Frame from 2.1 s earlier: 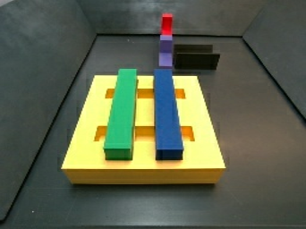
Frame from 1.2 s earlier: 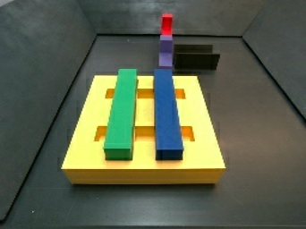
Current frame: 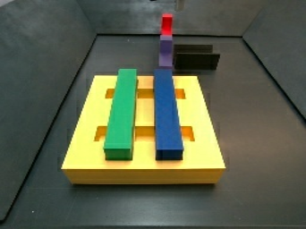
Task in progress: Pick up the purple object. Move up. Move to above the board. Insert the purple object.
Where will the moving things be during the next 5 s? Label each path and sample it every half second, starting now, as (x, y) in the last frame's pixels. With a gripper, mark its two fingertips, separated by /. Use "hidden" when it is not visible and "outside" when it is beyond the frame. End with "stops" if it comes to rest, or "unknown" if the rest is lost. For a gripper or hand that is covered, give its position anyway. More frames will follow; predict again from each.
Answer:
robot gripper: (179, 10)/(153, 0) (173, 19)/(157, 6) (176, 30)/(166, 15) (184, 37)/(178, 21) (178, 46)/(174, 29) (172, 55)/(170, 38) (169, 57)/(168, 41) (167, 58)/(167, 41) (168, 54)/(168, 45) (168, 54)/(167, 47) (169, 46)/(168, 39)

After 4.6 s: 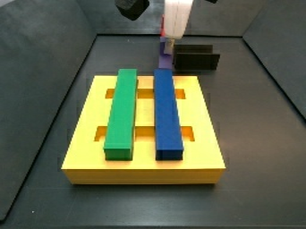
purple three-legged block: (166, 55) (167, 50) (167, 44) (168, 38) (169, 25) (170, 12) (169, 2) (159, 1) (149, 0) (143, 1) (136, 47)
robot gripper: (168, 54)/(167, 47) (169, 44)/(168, 37) (170, 35)/(169, 28) (171, 25)/(170, 18) outside outside outside outside outside outside (155, 41)/(120, 37)

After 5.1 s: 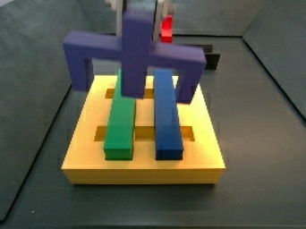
purple three-legged block: (135, 58) (137, 69) (139, 81) (141, 92) (138, 97) (139, 99) (141, 100) (142, 112) (145, 110) (143, 113) (143, 112)
robot gripper: (155, 41)/(120, 37) (156, 53)/(121, 50) (156, 66)/(122, 64) (157, 78)/(123, 77) (154, 84)/(121, 82) (155, 86)/(123, 84) (156, 87)/(125, 86) (157, 100)/(128, 98) (160, 98)/(132, 96) (158, 101)/(130, 99) (159, 101)/(130, 99)

